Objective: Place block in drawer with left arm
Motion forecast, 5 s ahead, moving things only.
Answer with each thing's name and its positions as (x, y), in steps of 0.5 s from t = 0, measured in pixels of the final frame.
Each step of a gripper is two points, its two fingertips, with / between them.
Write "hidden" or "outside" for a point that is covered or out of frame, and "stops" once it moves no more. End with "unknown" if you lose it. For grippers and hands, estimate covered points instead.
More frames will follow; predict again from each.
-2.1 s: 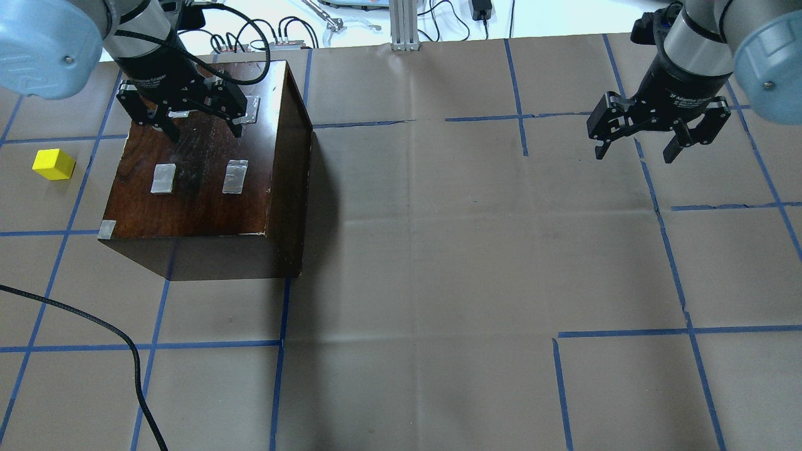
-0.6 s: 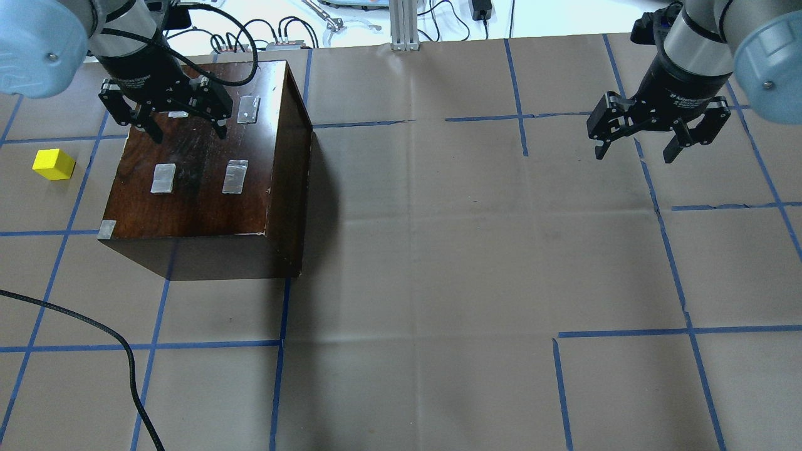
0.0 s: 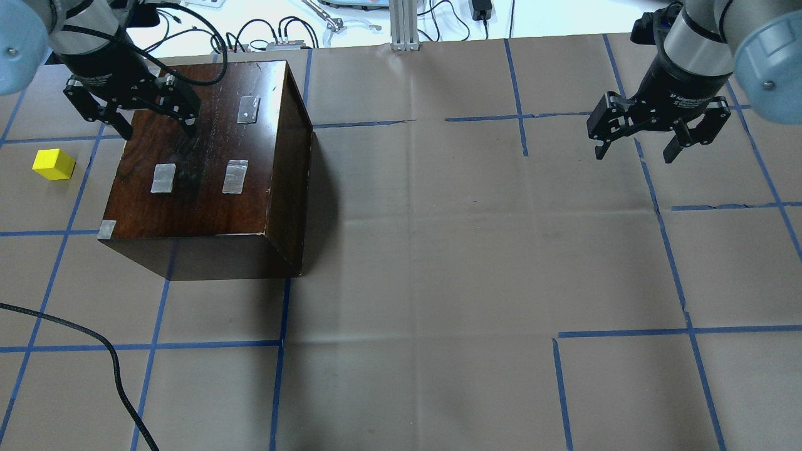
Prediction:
robot's left gripper: (133, 135)/(192, 133) (67, 137)/(122, 137) (47, 144)/(92, 141) (67, 147)/(104, 142) (87, 161)/(121, 152) (95, 166)/(127, 156) (97, 169)/(129, 159) (99, 171)/(131, 161) (101, 173)/(133, 163) (85, 173)/(119, 166) (69, 175)/(104, 168)

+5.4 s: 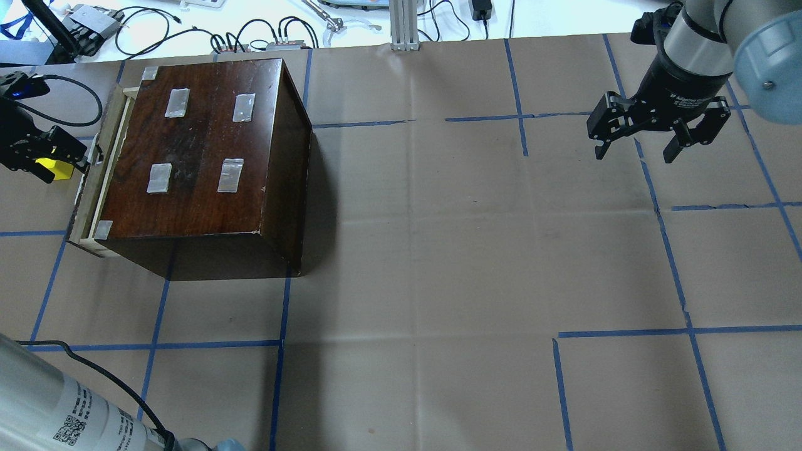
yellow block: (54, 164) (54, 164) (54, 164) (54, 164) (54, 164) (54, 164) (54, 164) (54, 164) (50, 163) (38, 157) (17, 140)
wooden drawer: (154, 169) (139, 170) (128, 170) (121, 172) stops
robot's left gripper: (55, 179)/(92, 173) (37, 184)/(76, 178) (21, 183)/(61, 178) (8, 185)/(50, 180) outside/(42, 181) outside/(31, 165) (7, 157)/(44, 155) (25, 154)/(59, 152) (36, 160)/(67, 159) (32, 154)/(52, 154) outside

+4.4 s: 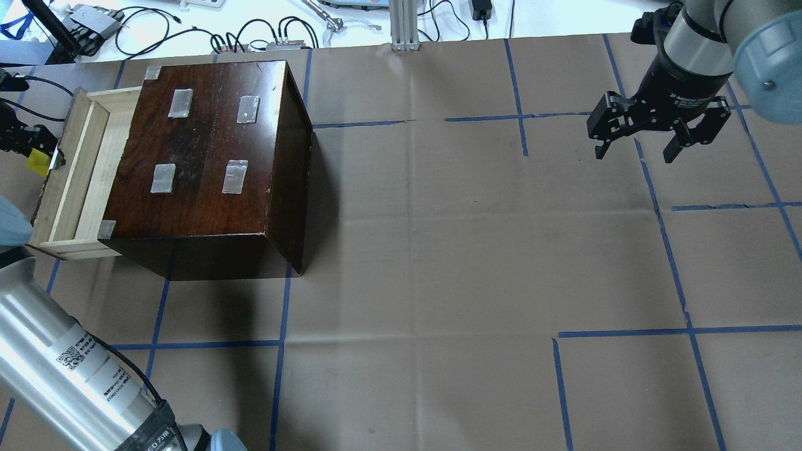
yellow block: (45, 162) (15, 141) (27, 139) (82, 172) (90, 172) (97, 171) stops
robot's left gripper: (38, 158)/(58, 157) outside (16, 136)/(42, 135) (75, 170)/(100, 166) (93, 172)/(117, 168) (98, 168)/(122, 165) (98, 168)/(123, 165) (90, 163)/(121, 160) (67, 145)/(104, 142) (71, 122)/(125, 121) (150, 135)/(208, 134)

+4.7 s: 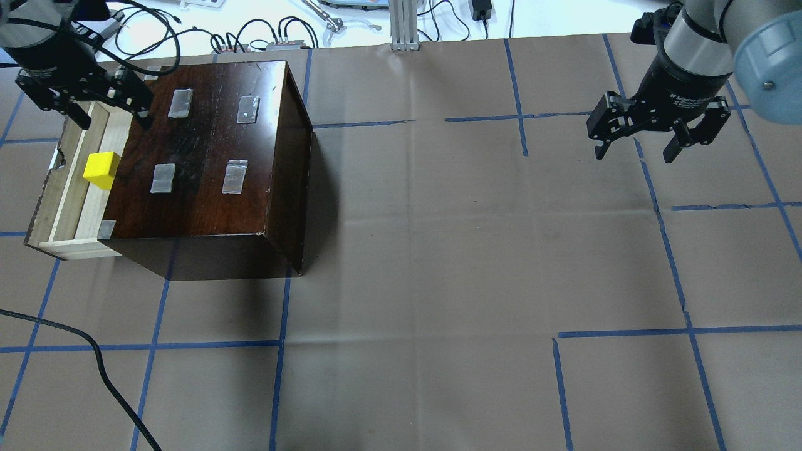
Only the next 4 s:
robot's left gripper: (95, 126)/(151, 125) (174, 144)/(231, 142) (185, 165)/(242, 162) (187, 166)/(245, 163) (196, 163)/(254, 162) (196, 151)/(253, 150) (195, 143)/(253, 142) stops

